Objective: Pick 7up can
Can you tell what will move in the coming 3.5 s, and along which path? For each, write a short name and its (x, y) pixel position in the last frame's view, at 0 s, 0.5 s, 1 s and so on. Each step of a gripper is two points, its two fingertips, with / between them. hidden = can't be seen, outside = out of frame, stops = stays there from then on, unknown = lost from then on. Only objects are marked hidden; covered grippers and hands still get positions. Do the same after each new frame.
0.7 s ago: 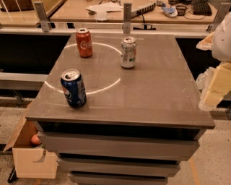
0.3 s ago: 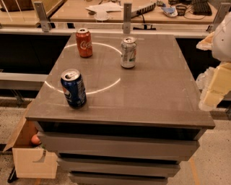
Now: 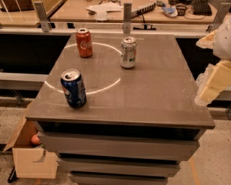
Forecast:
silver 7up can: (129, 53) (129, 53) (129, 53) (129, 53) (129, 53) (129, 53) (126, 53) (123, 53)
robot gripper: (199, 102)/(197, 44) (185, 88)/(194, 40) (174, 81)/(187, 40) (163, 78)/(178, 41) (149, 75)/(167, 42) (134, 70)/(151, 41) (122, 63)/(136, 42) (116, 57)/(126, 44)

